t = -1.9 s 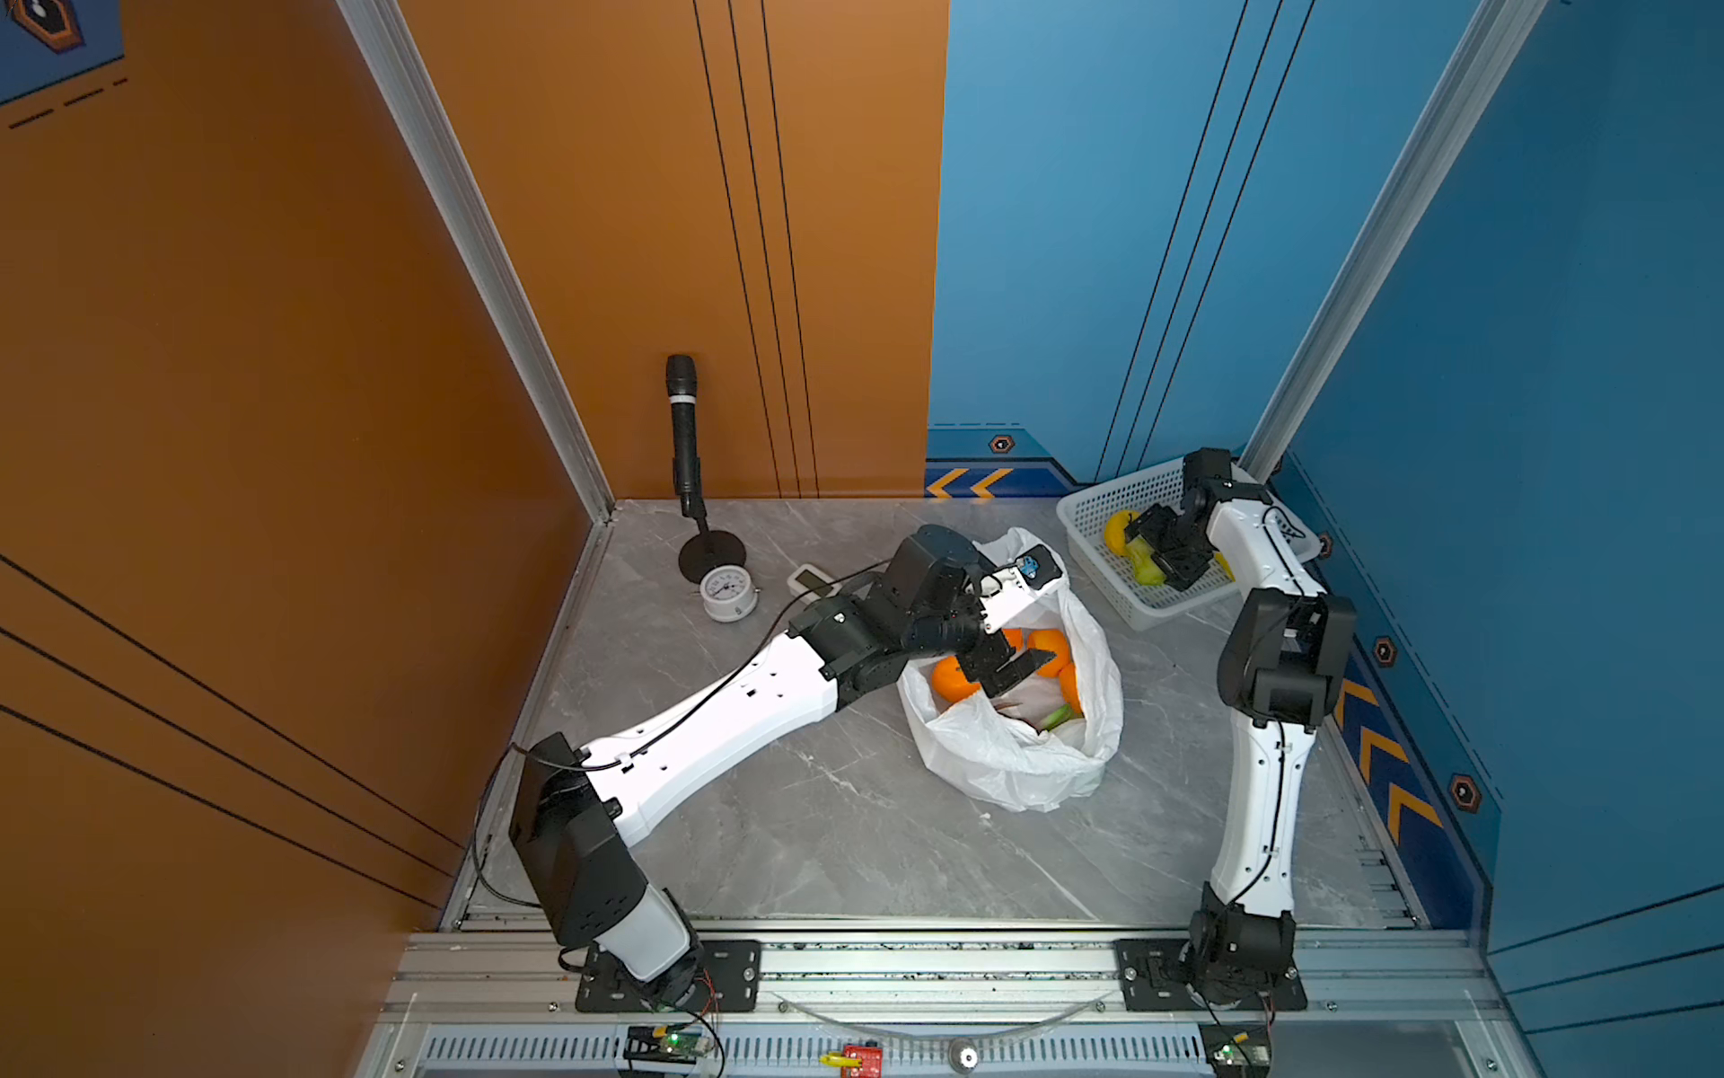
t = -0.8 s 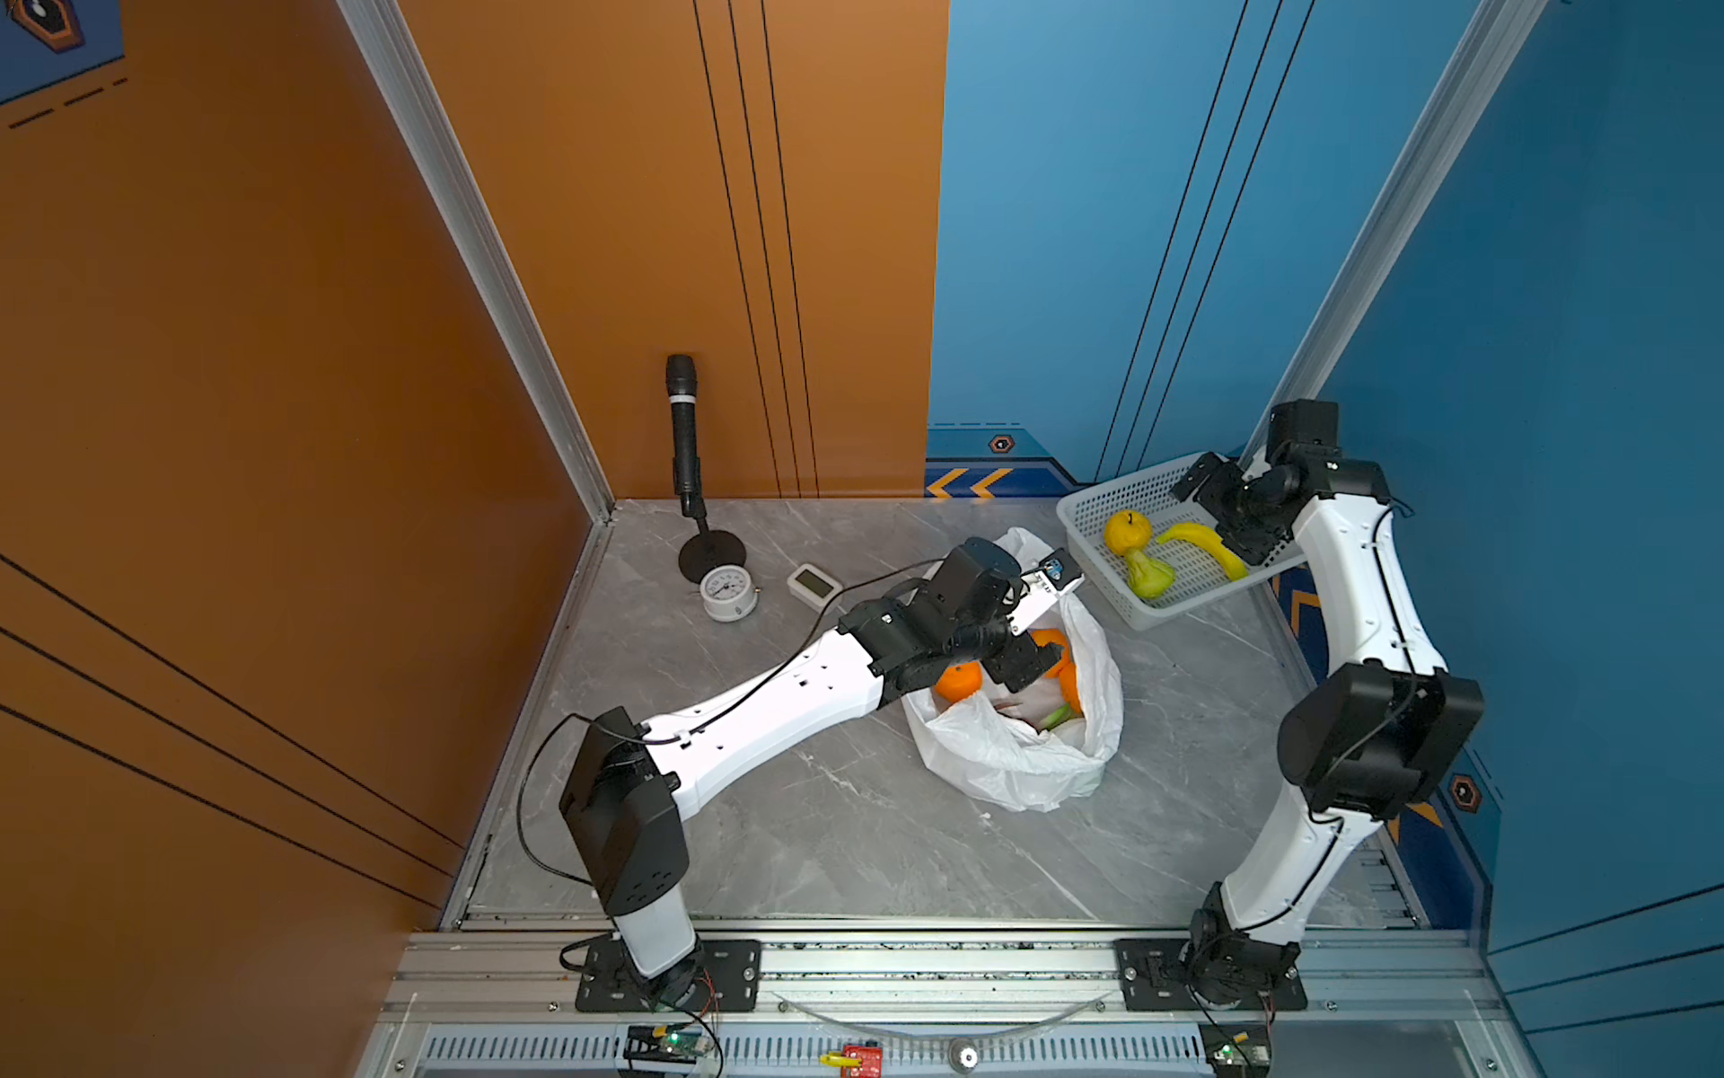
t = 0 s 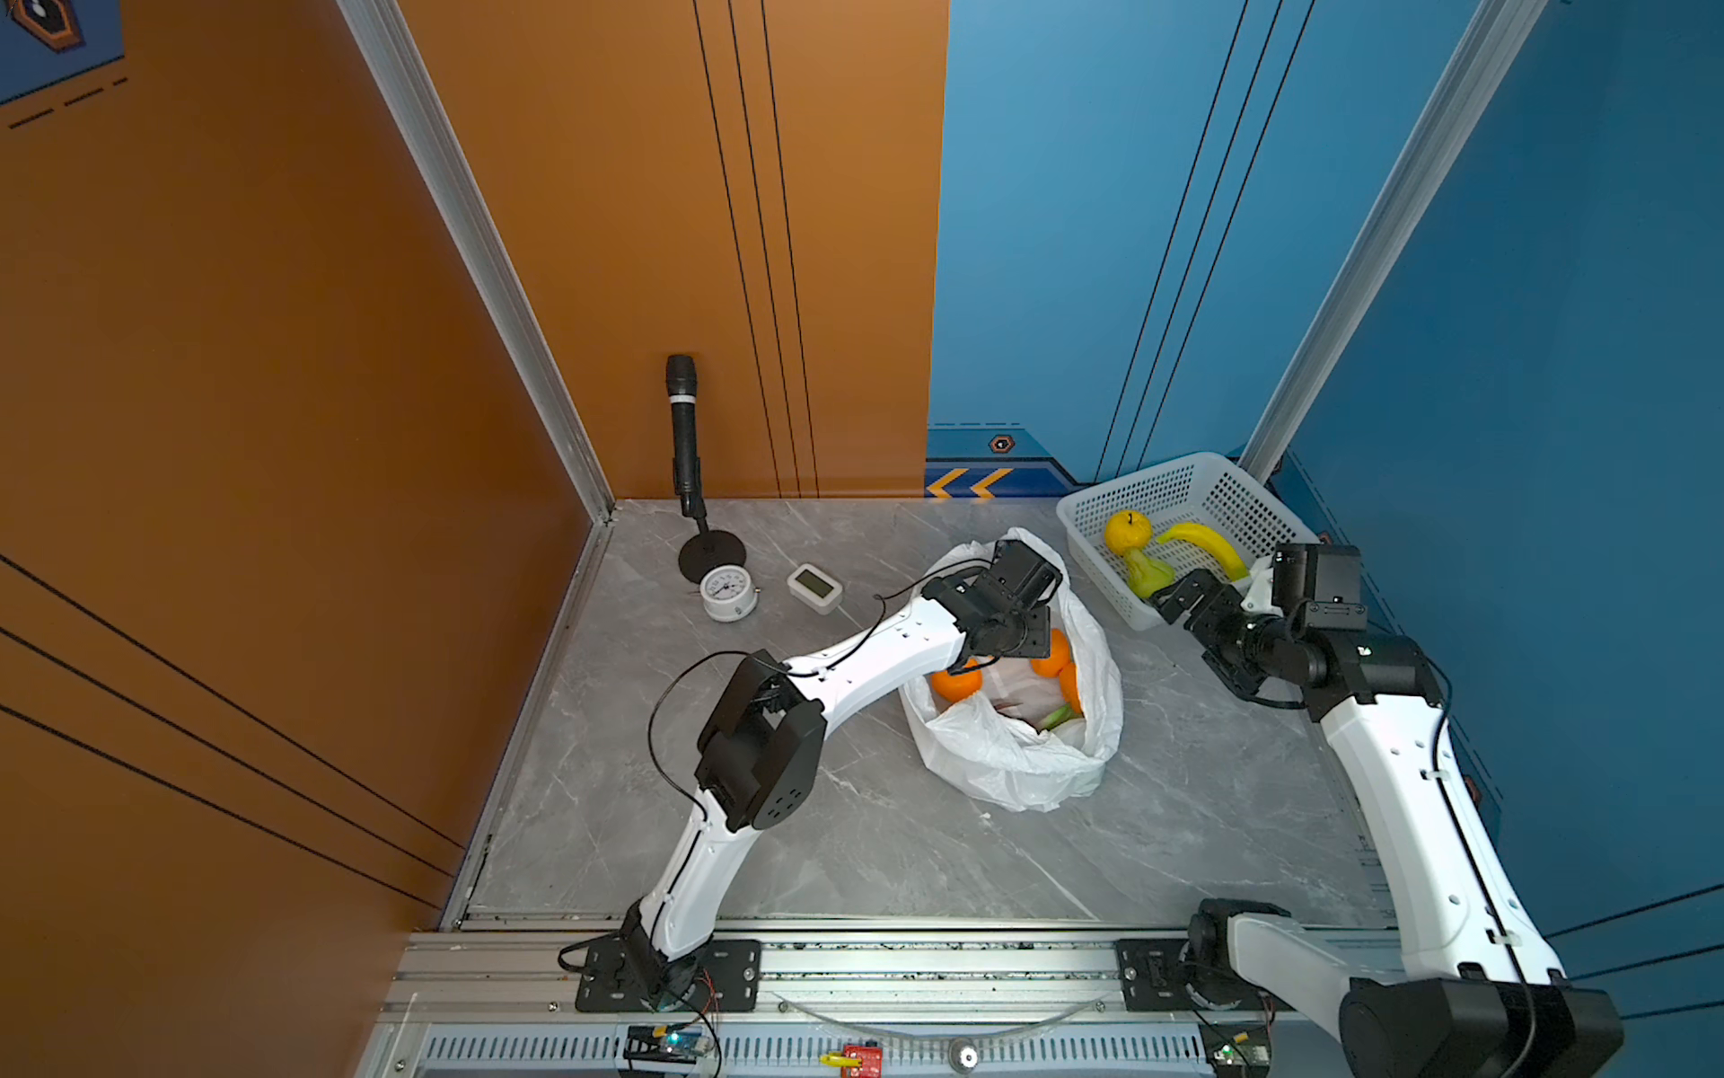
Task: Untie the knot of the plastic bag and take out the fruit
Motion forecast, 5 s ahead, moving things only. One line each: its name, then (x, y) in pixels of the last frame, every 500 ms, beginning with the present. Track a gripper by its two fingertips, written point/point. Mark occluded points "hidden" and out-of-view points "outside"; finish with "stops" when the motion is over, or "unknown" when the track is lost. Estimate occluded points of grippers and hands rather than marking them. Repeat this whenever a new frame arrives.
orange: (1048, 652) (1049, 655) (1043, 655) (1034, 656) (1023, 654) (1024, 630) (1050, 581) (1084, 545) (1094, 535) (1126, 501) (1160, 500)
robot's left gripper: (1005, 635)/(1045, 636) (1030, 654)/(1075, 640) (1024, 654)/(1057, 644) (1021, 653)/(1047, 646) (1008, 651)/(1036, 646) (1010, 635)/(1039, 633) (1036, 586)/(1065, 585) (1078, 543)/(1105, 548) (1089, 536)/(1116, 547) (1067, 527)/(1120, 553) (1045, 519)/(1100, 555)
robot's right gripper: (1153, 598)/(1203, 652) (1156, 604)/(1207, 658) (1157, 604)/(1208, 658) (1132, 619)/(1183, 670) (1091, 633)/(1142, 679) (1078, 641)/(1130, 687) (1105, 557)/(1136, 614) (1092, 512)/(1107, 570) (1093, 519)/(1101, 558) (1127, 485)/(1133, 523) (1162, 477)/(1182, 512)

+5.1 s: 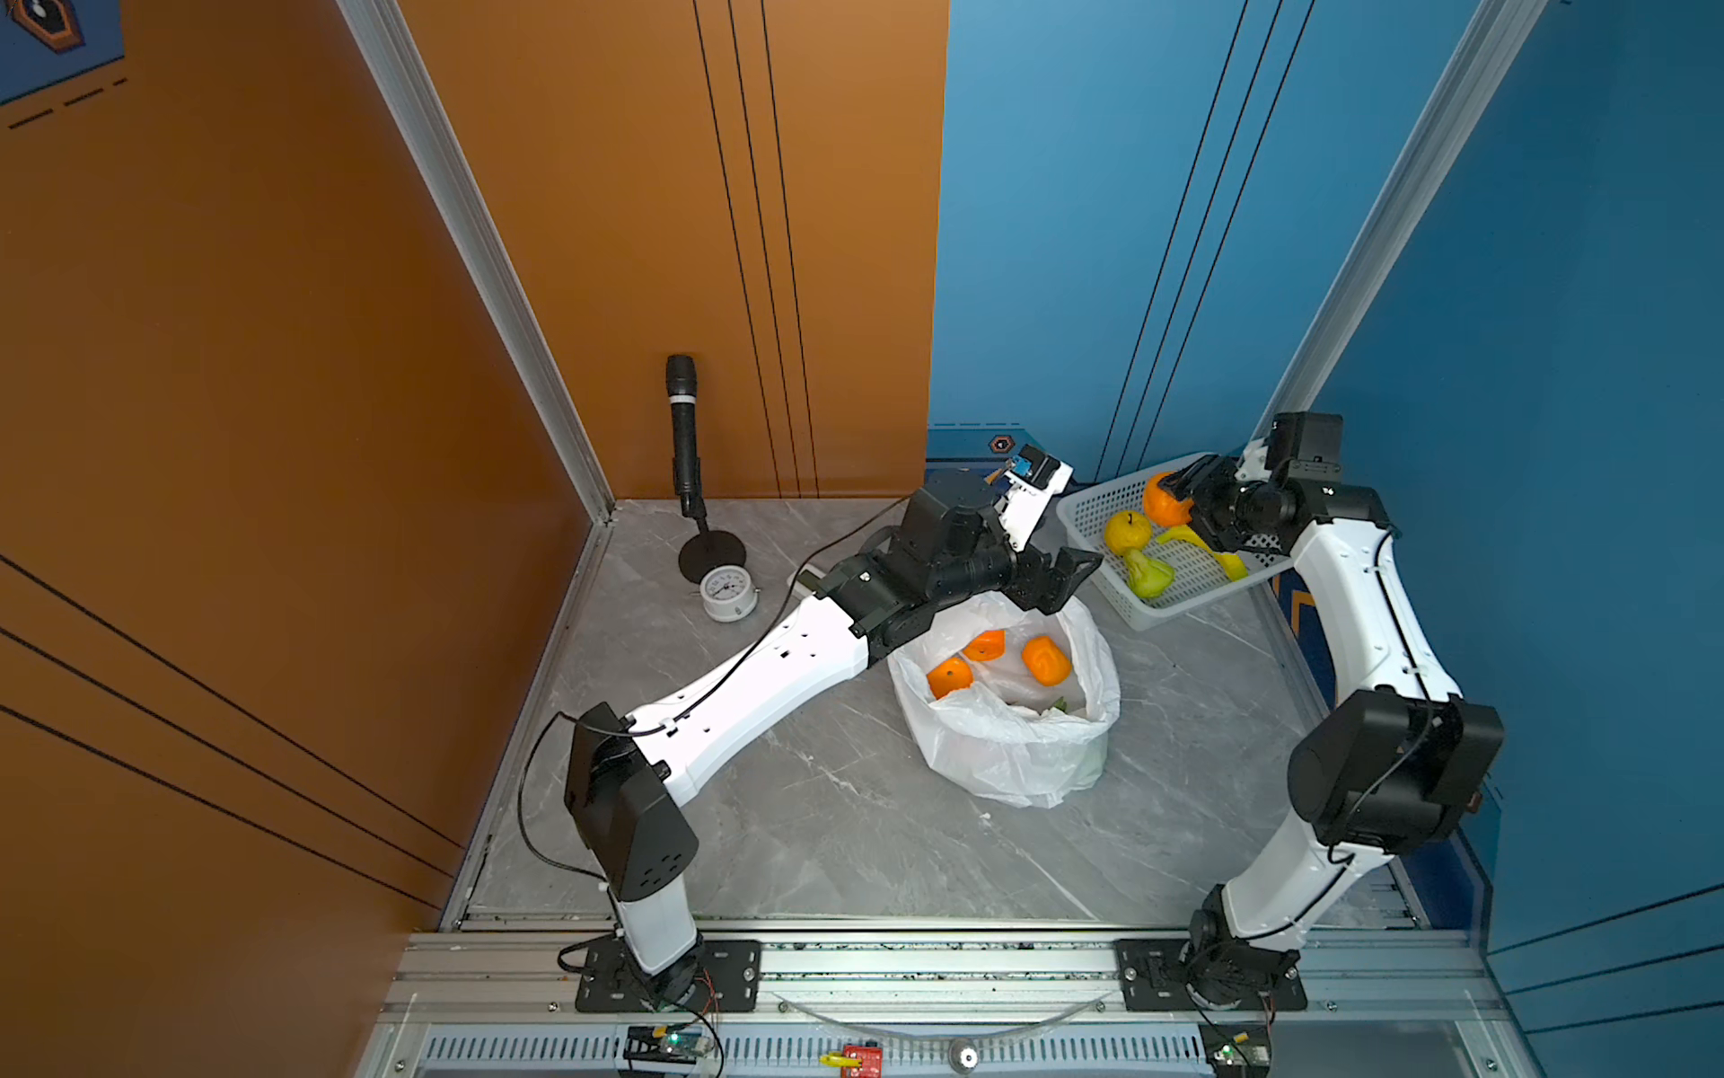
orange: (1166, 501) (1175, 509) (1180, 534) stops
robot's left gripper: (1045, 522)/(1098, 560) (1017, 535)/(1064, 572) (1001, 540)/(1050, 577) (999, 542)/(1048, 578) (1020, 566)/(1065, 603) (1019, 606)/(1055, 636) (1020, 625)/(1055, 652) (1017, 635)/(1054, 665) (1022, 638)/(1066, 669) (1026, 651)/(1055, 671) (1022, 633)/(1051, 654)
robot's right gripper: (1165, 482)/(1187, 515) (1171, 493)/(1198, 521) (1174, 517)/(1199, 543) (1166, 523)/(1202, 561) (1207, 454)/(1252, 497) (1177, 511)/(1230, 555) (1076, 643)/(1130, 676) (1087, 702)/(1133, 724) (1088, 703)/(1136, 726) (1087, 691)/(1135, 713) (1087, 673)/(1137, 701)

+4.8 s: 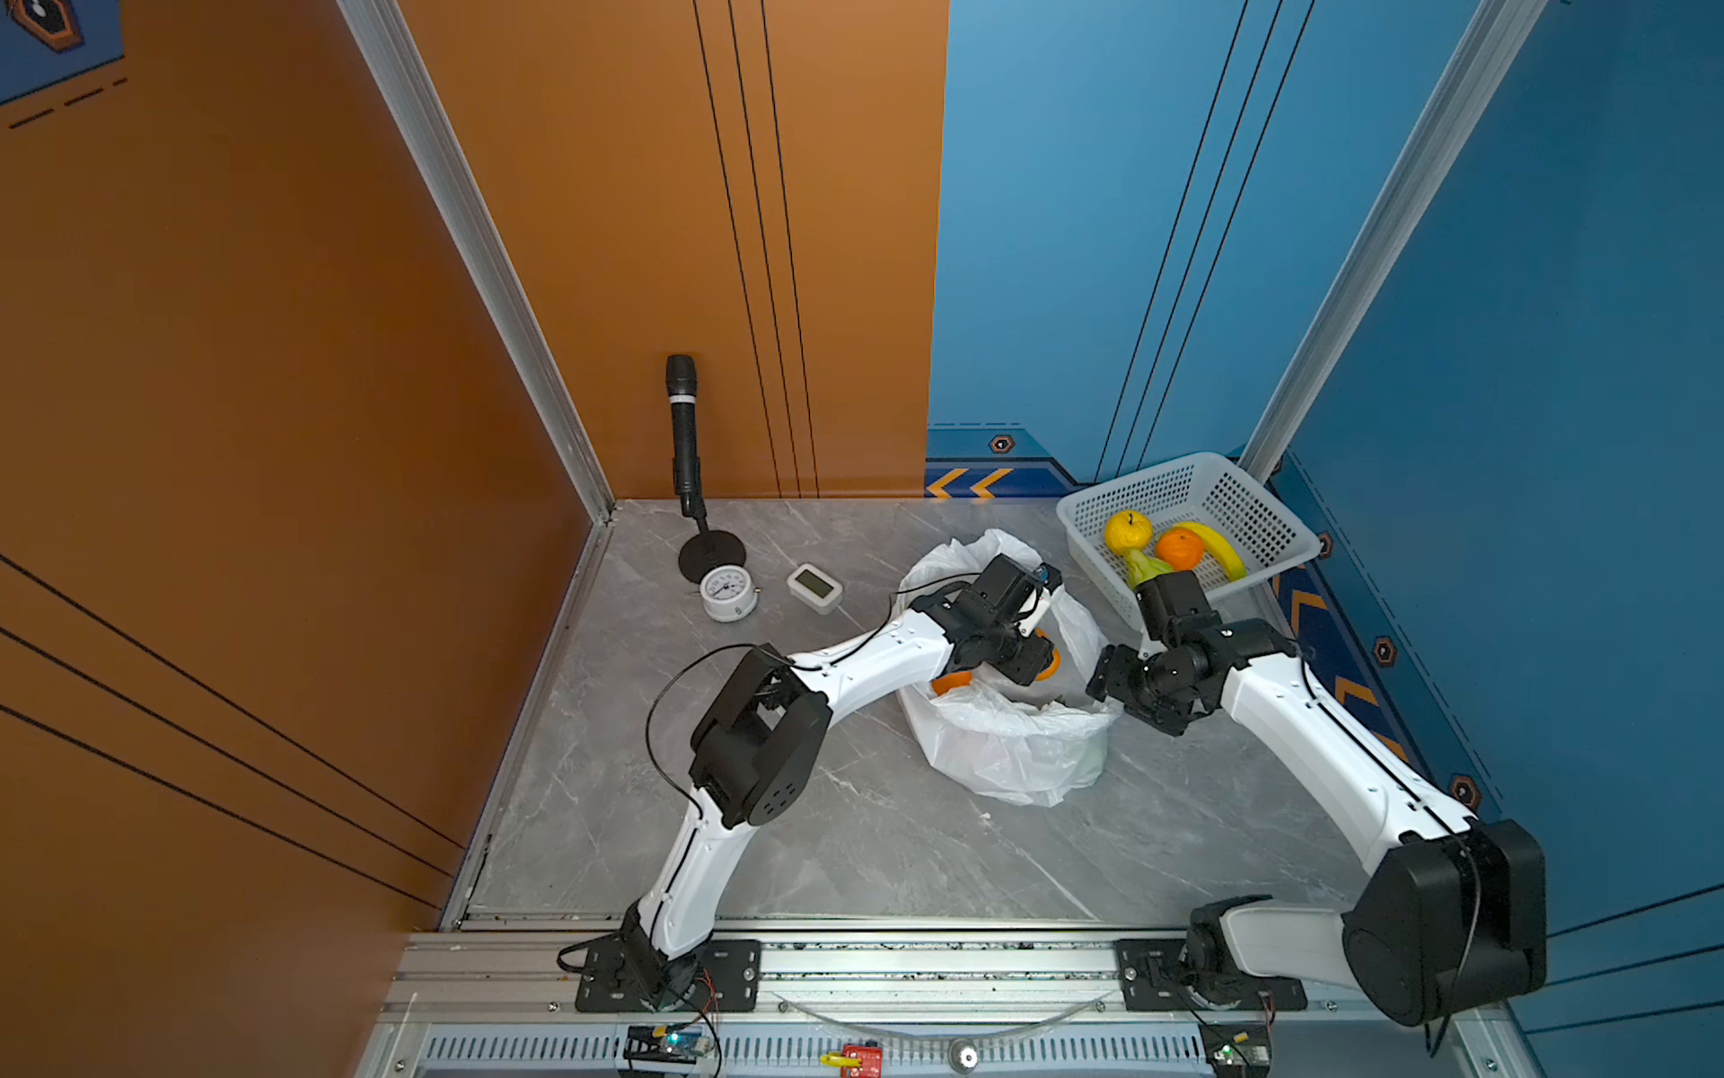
orange: (1040, 660) (1063, 622) (1086, 584) (1104, 574) (1116, 561) (1157, 528) (1190, 532) (1208, 548) (1213, 555) (1204, 582) (1204, 585)
robot's left gripper: (1022, 644)/(1050, 663) (1037, 609)/(1066, 632) (1071, 567)/(1098, 598) (1084, 560)/(1112, 601) (1064, 551)/(1102, 603) (1009, 515)/(1053, 561) (991, 505)/(1032, 547) (1014, 498)/(1059, 536) (1044, 510)/(1090, 545) (1031, 540)/(1070, 573) (1009, 587)/(1037, 612)
robot's right gripper: (1090, 689)/(1138, 713) (1092, 615)/(1138, 652) (1094, 549)/(1125, 591) (1080, 558)/(1101, 586) (1112, 525)/(1133, 554) (1152, 506)/(1179, 533) (1185, 511)/(1217, 531) (1212, 532)/(1239, 553) (1201, 530)/(1239, 562) (1201, 516)/(1248, 554) (1174, 476)/(1229, 517)

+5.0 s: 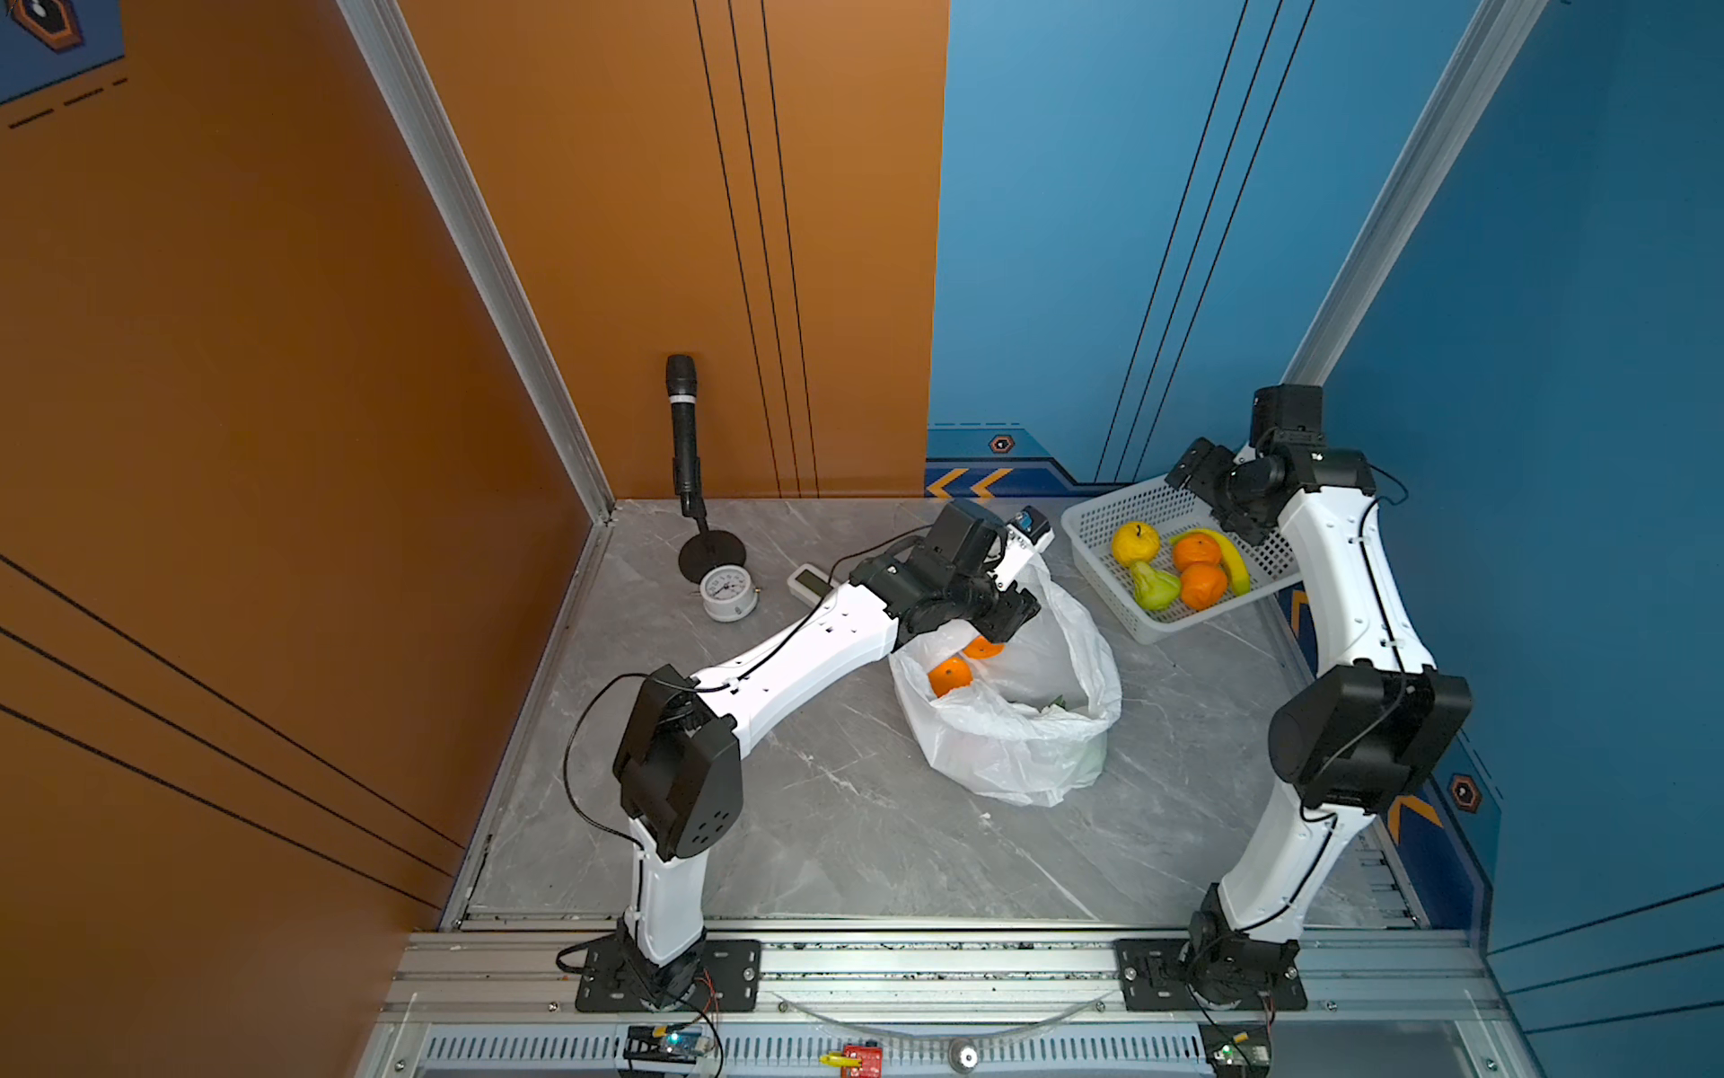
orange: (948, 674) (949, 676) (951, 679) (949, 680) (946, 681) (943, 682) (939, 686) (933, 688) (945, 669) (968, 631) (1002, 582)
robot's left gripper: (1009, 586)/(1037, 612) (959, 669)/(984, 692) (919, 722)/(948, 745) (965, 644)/(996, 660) (976, 657)/(1004, 669) (947, 649)/(984, 665) (932, 659)/(981, 683) (926, 665)/(963, 685) (937, 651)/(971, 668) (962, 621)/(995, 637) (1001, 570)/(1030, 592)
robot's right gripper: (1174, 476)/(1229, 517) (1074, 574)/(1134, 605) (1006, 723)/(1073, 723) (1006, 722)/(1071, 721) (1009, 724)/(1073, 723) (1016, 717)/(1081, 718) (1021, 717)/(1088, 718) (1031, 710)/(1098, 713) (1033, 687)/(1101, 694) (1039, 622)/(1101, 643) (1041, 554)/(1086, 589)

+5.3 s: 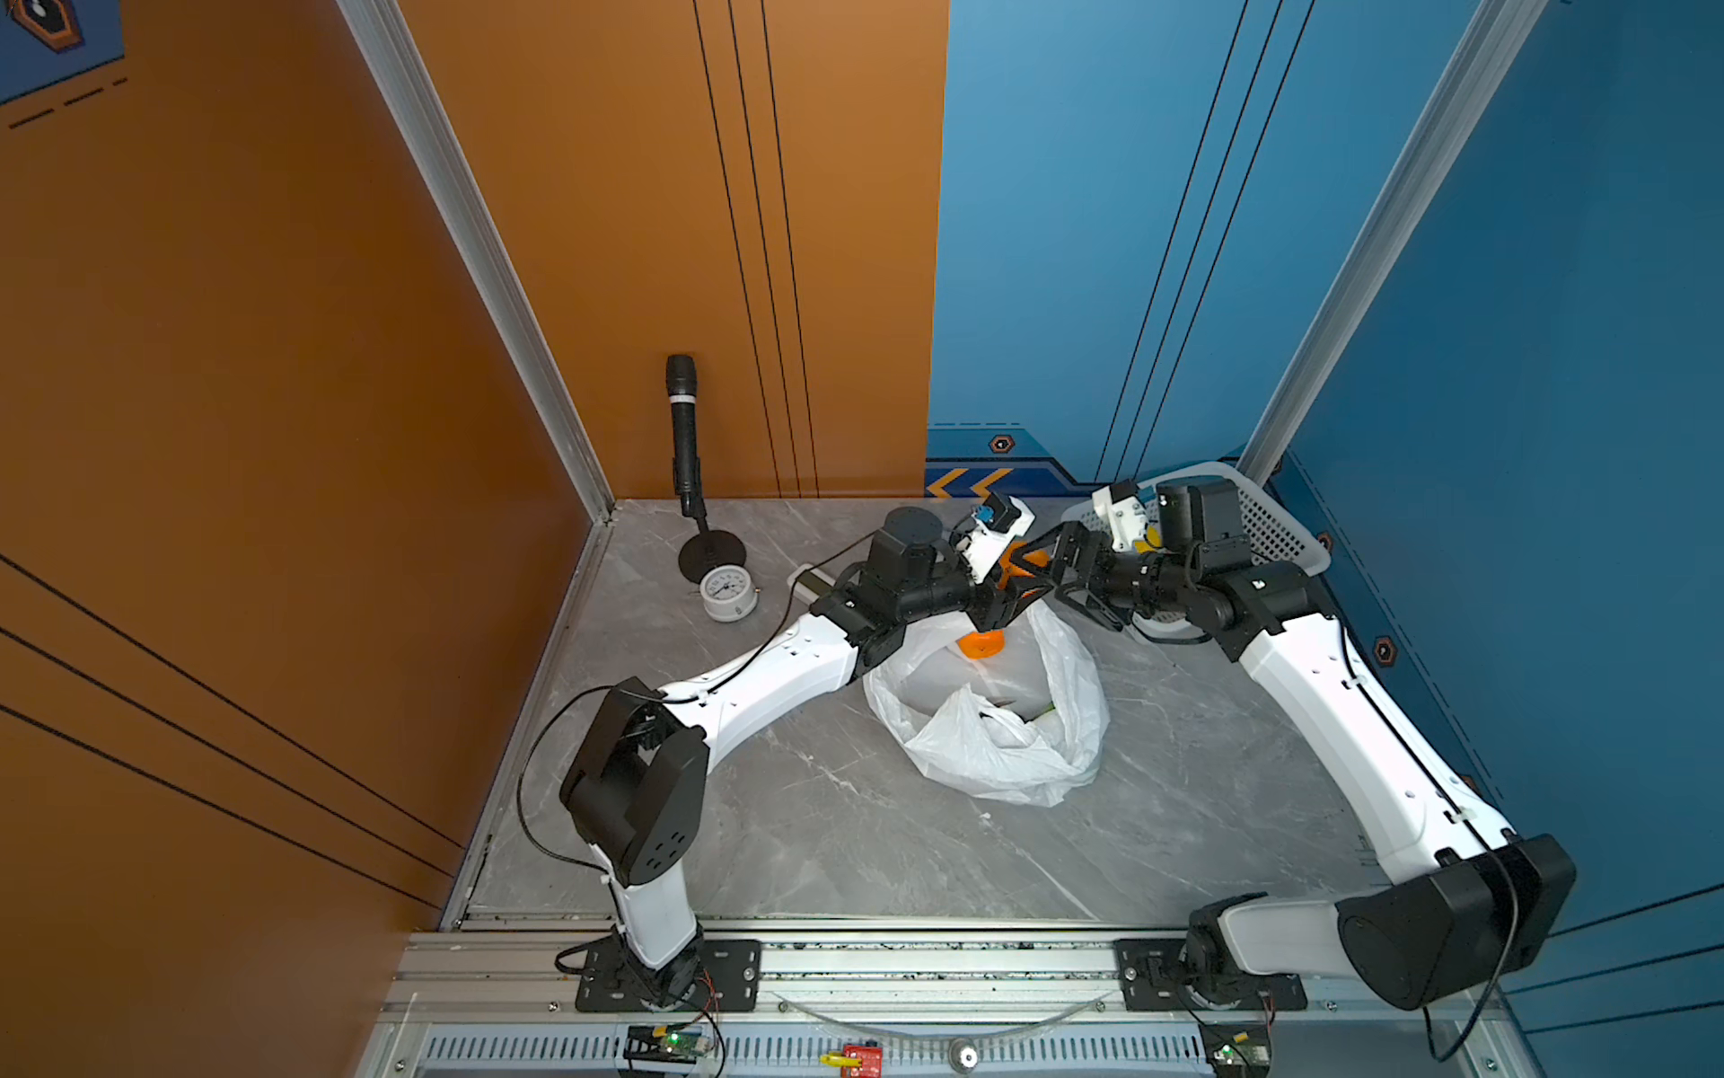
orange: (1024, 566) (1031, 572) (1039, 576) (1087, 537) (1129, 508) (1122, 511) (1110, 543) (1106, 555) stops
robot's left gripper: (1027, 552)/(1051, 583) (1051, 561)/(1070, 604) (1046, 544)/(1072, 600) (999, 507)/(1047, 570) (988, 513)/(1038, 574) (975, 522)/(1028, 580) (966, 540)/(1021, 598) (965, 552)/(1021, 612) (979, 581)/(1023, 619) (983, 631)/(1020, 650) (978, 640)/(1018, 650)
robot's right gripper: (1014, 557)/(1055, 592) (1013, 565)/(1047, 595) (1021, 560)/(1040, 578) (1073, 515)/(1090, 535) (1131, 487)/(1149, 508) (1116, 492)/(1137, 507) (1098, 528)/(1121, 540) (1090, 538)/(1129, 554) (1113, 478)/(1167, 499) (1093, 523)/(1148, 550) (1070, 552)/(1123, 584)

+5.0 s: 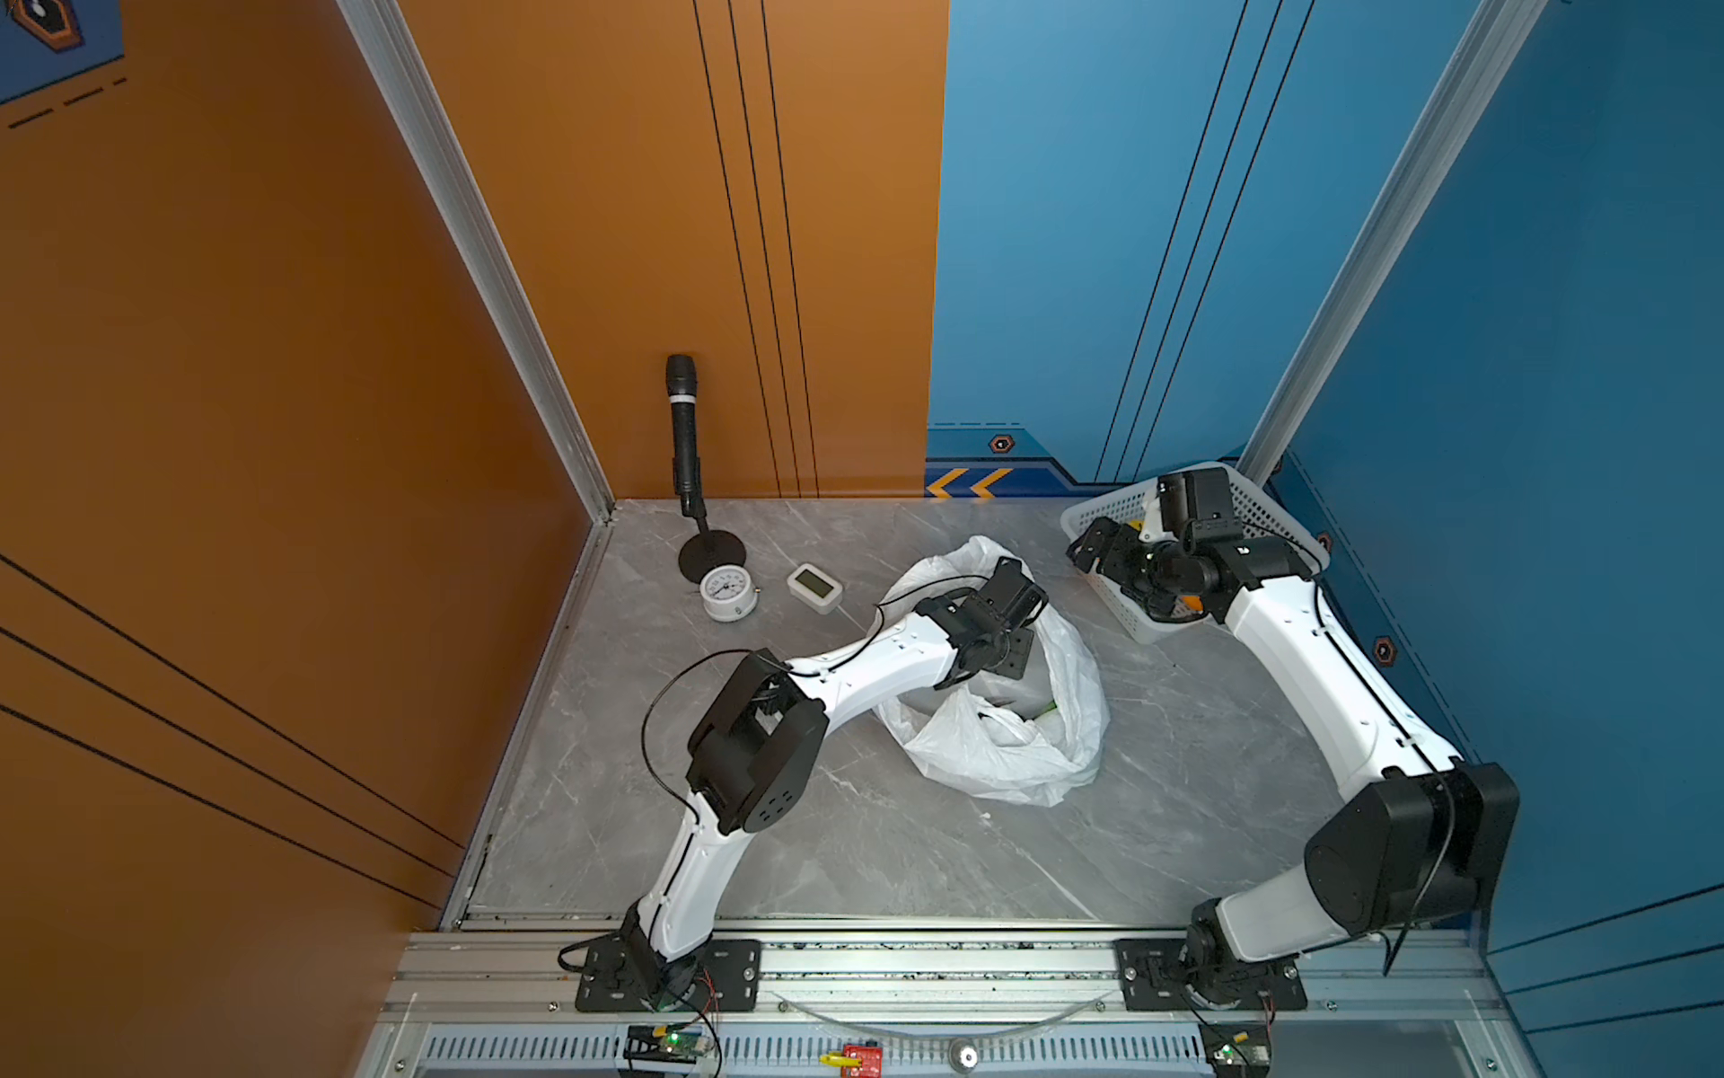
orange: hidden hidden (980, 647) (984, 646) (989, 641) (1003, 635) (1016, 612) (1039, 581) (1045, 570) (1047, 564) (1065, 546)
robot's left gripper: (980, 639)/(1019, 650) (966, 623)/(1015, 633) (954, 621)/(1004, 631) (964, 625)/(1002, 633) (970, 619)/(1008, 626) (978, 623)/(1017, 632) (996, 597)/(1033, 613) (1025, 558)/(1056, 589) (1031, 546)/(1058, 582) (1038, 538)/(1065, 577) (1020, 526)/(1058, 578)
robot's right gripper: (1071, 551)/(1124, 583) (1034, 547)/(1082, 579) (1009, 563)/(1055, 594) (1025, 559)/(1073, 592) (1049, 600)/(1098, 632) (1053, 621)/(1105, 651) (1074, 580)/(1120, 620) (1092, 518)/(1121, 568) (1049, 542)/(1078, 580) (1028, 556)/(1050, 581) (1043, 542)/(1061, 565)

